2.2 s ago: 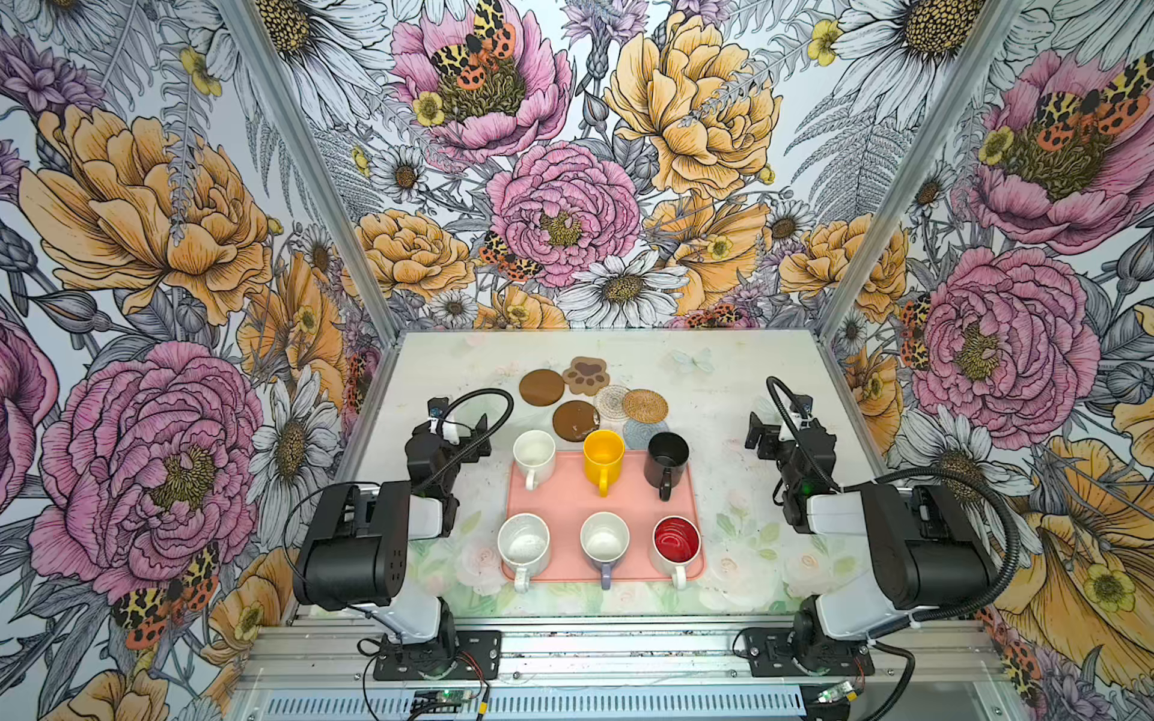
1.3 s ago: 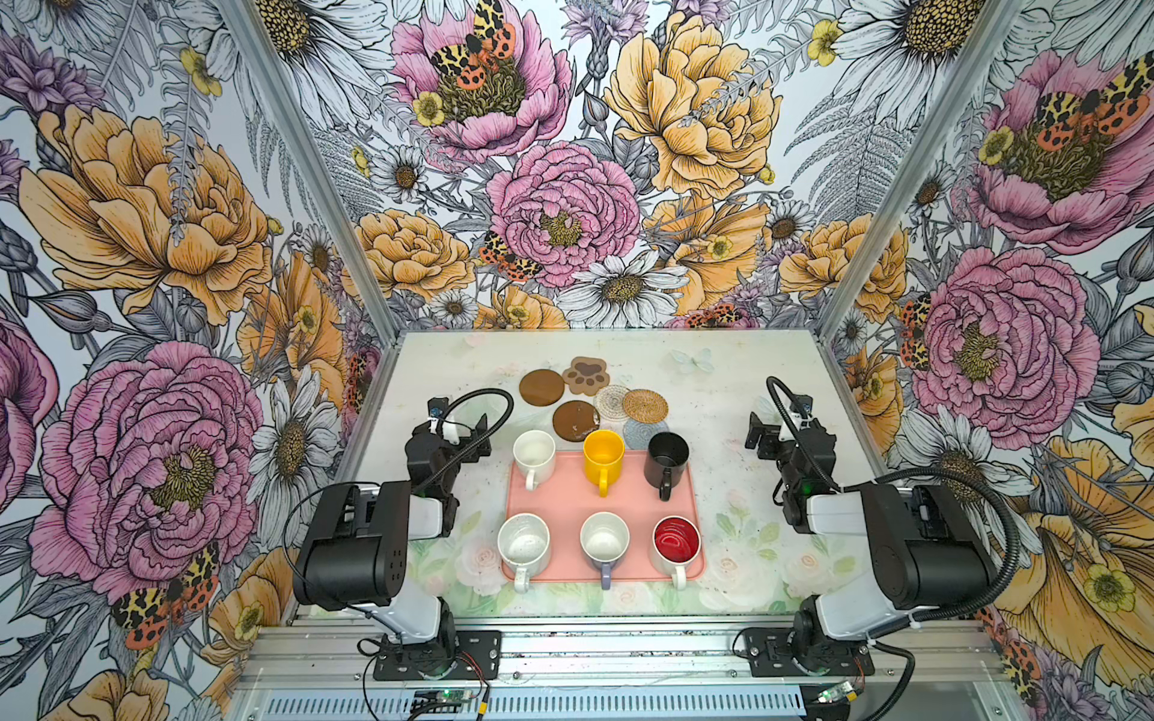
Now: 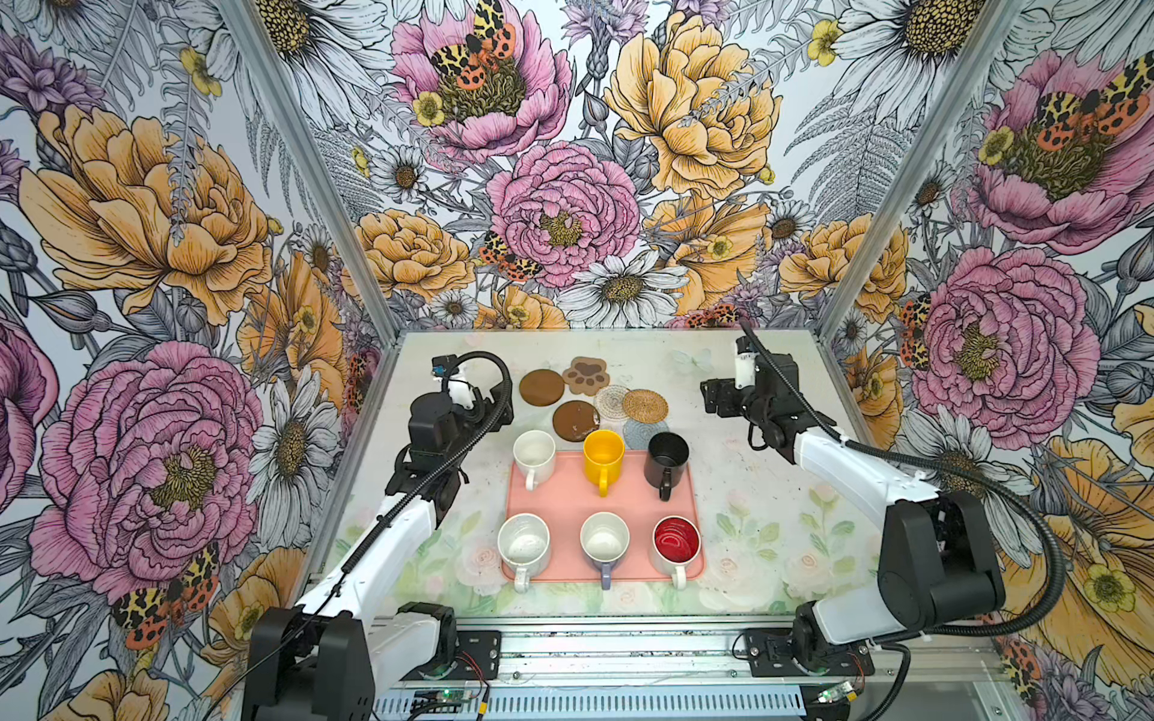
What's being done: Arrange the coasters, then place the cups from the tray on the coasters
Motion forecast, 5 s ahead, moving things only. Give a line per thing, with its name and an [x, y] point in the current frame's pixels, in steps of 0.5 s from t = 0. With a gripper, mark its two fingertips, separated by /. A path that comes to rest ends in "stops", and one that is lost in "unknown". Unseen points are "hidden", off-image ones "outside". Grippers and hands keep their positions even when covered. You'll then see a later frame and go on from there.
woven tan coaster: [644, 406] [644, 406] [644, 406] [647, 406] [656, 403] [667, 401] [667, 400] [665, 400] [666, 400] [672, 402] [688, 407]
robot's left gripper: [471, 385]/[510, 382] [504, 398]/[543, 396] stops
robot's right gripper: [701, 385]/[737, 383] [648, 392]/[678, 388] [625, 406]/[657, 398] [629, 416]/[662, 402] [635, 414]/[668, 399] [651, 403]/[684, 395] [666, 400]/[696, 396] [665, 390]/[679, 390] [665, 397]/[666, 397] [674, 400]/[675, 400] [692, 408]/[693, 409]

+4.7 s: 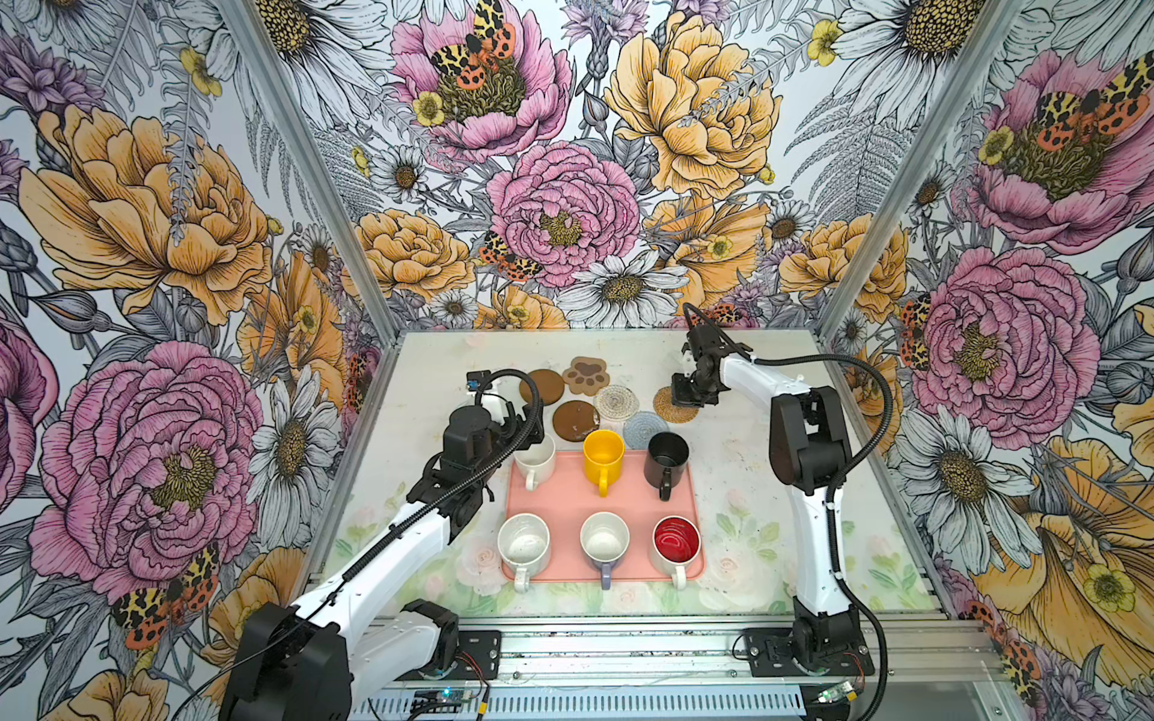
woven tan coaster: [676, 404] [696, 410] [708, 411] [713, 412] stops
blue-grey round coaster: [644, 431] [644, 431] [644, 431] [644, 431] [644, 431] [646, 430] [655, 424] [665, 418] stops
robot's left gripper: [500, 404]/[541, 401] [498, 403]/[540, 401] [497, 404]/[539, 401] [496, 404]/[538, 401] [496, 403]/[538, 402] [494, 405]/[537, 402] [492, 403]/[535, 401] [492, 403]/[535, 402] [491, 403]/[534, 401] [491, 406]/[535, 405] [502, 352]/[549, 356]
robot's right gripper: [680, 403]/[681, 403] [701, 410]/[702, 410] [712, 410]/[713, 410] [714, 408]/[715, 408] [660, 413]/[661, 413] [646, 428]/[647, 428] [653, 424]/[654, 424] [669, 414]/[670, 414] [672, 406]/[673, 406] [672, 399]/[673, 400] [662, 356]/[673, 358]

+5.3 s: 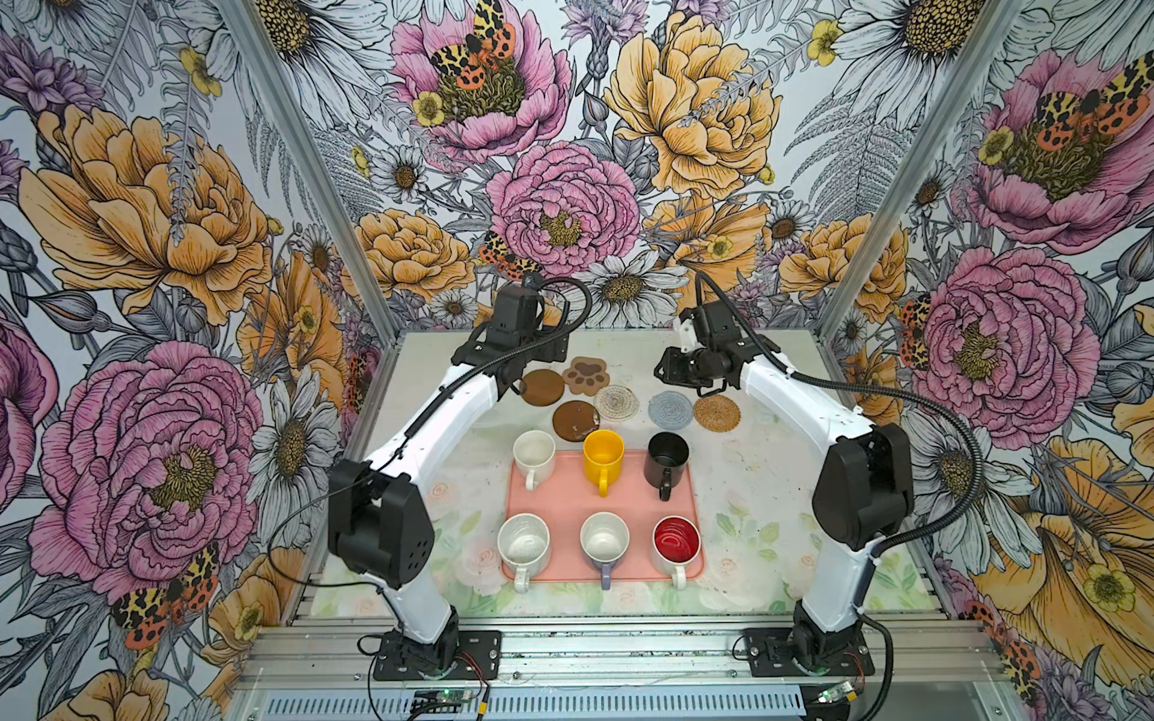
brown round coaster: [541, 388] [541, 388] [541, 388] [541, 388] [541, 388] [539, 388] [530, 393] [521, 397] stops
robot's left gripper: [517, 325]/[562, 333] [532, 346]/[569, 357] [531, 346]/[567, 355] [535, 359]/[569, 368] [538, 368]/[567, 376] [535, 373]/[565, 381] [531, 383]/[559, 390] [516, 397]/[544, 402] [506, 390]/[535, 393] [518, 367]/[546, 370] [516, 377]/[544, 379]
robot's right gripper: [657, 371]/[670, 374] [677, 392]/[694, 399] [676, 384]/[692, 392] [672, 383]/[688, 390] [671, 383]/[686, 390] [670, 386]/[685, 393] [669, 388]/[685, 396] stops

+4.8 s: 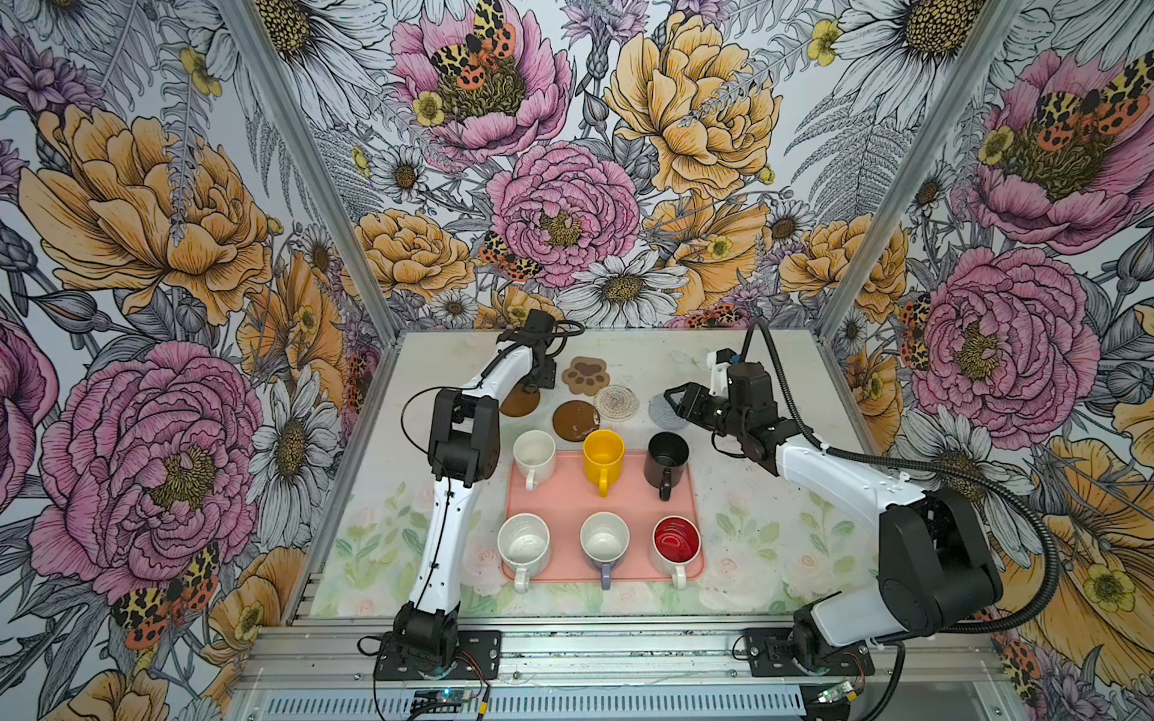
brown round coaster: [517, 397] [517, 397] [515, 399] [506, 409] [500, 415] stops
robot's left gripper: [516, 379]/[544, 381] [513, 378]/[541, 380] [510, 384]/[537, 386] [503, 400]/[529, 402] [497, 412]/[524, 412] [495, 416]/[522, 416] [529, 377]/[559, 378] [580, 397]/[609, 405] [579, 403]/[607, 412] [572, 412]/[598, 421] [562, 410]/[588, 417]

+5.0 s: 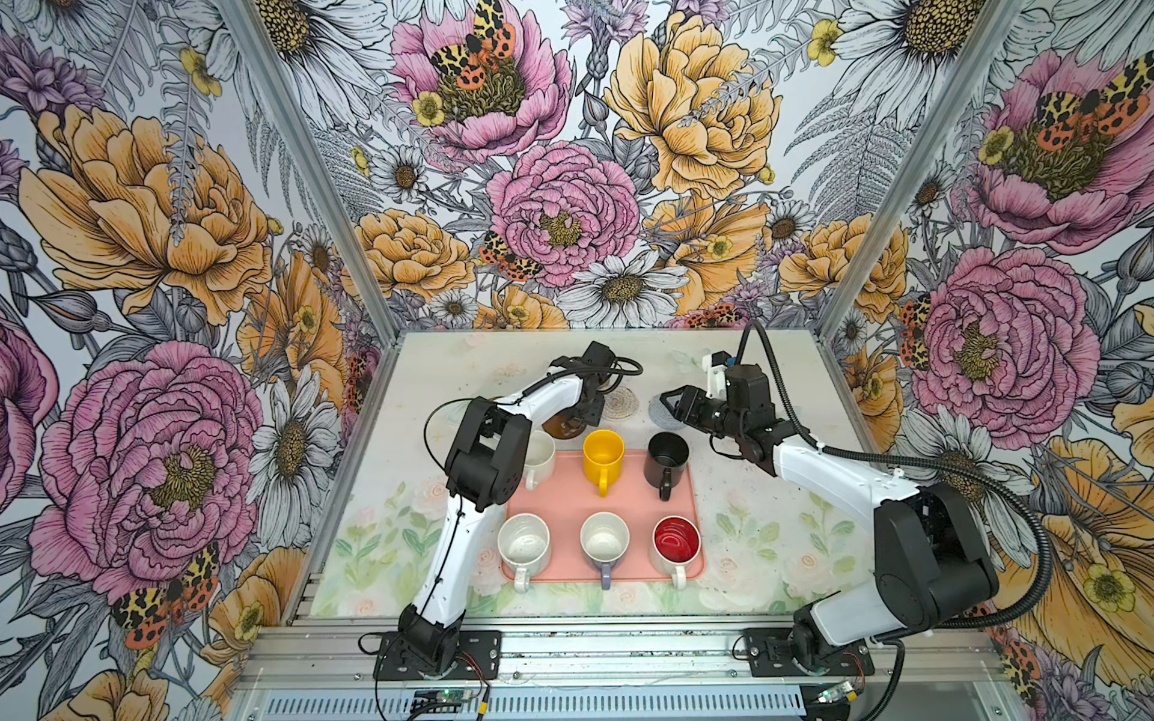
glossy brown round coaster: [563, 420] [551, 418] [539, 418] [532, 417] stops
robot's left gripper: [563, 410]/[589, 418] [550, 411]/[576, 417] [538, 412]/[564, 417] [530, 411]/[555, 415] [532, 398]/[559, 402] [566, 373]/[590, 375] [576, 361]/[596, 362] [582, 367]/[594, 368] [580, 373]/[592, 374] [576, 387]/[588, 388] [579, 395]/[591, 396]
robot's right gripper: [661, 397]/[675, 404] [661, 397]/[675, 404] [661, 397]/[675, 404] [659, 398]/[673, 405] [655, 395]/[669, 402] [650, 400]/[651, 400] [643, 396]/[644, 397] [637, 395]/[638, 396] stops

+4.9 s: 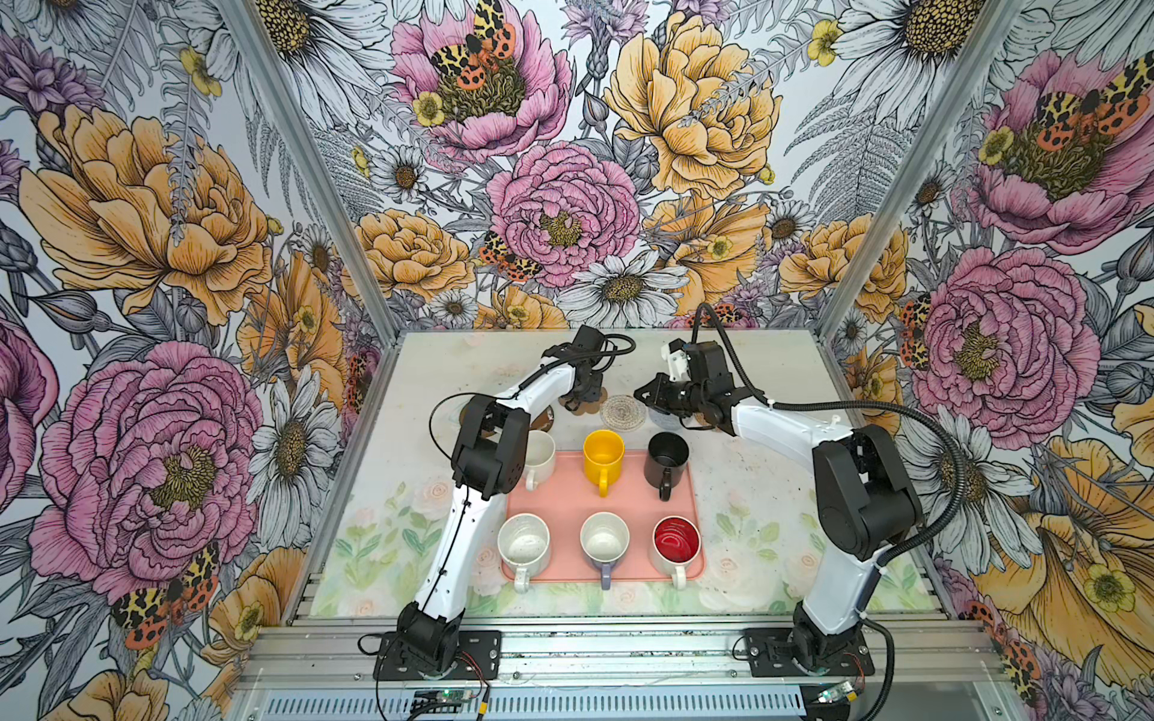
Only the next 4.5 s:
robot's left gripper: [579, 393]/[591, 395] [582, 400]/[592, 402] [582, 400]/[592, 402] [581, 404]/[591, 406] [578, 408]/[588, 409] [575, 411]/[585, 413] [573, 417]/[583, 418] [573, 418]/[583, 420] [577, 423]/[588, 424] [588, 416]/[598, 417]

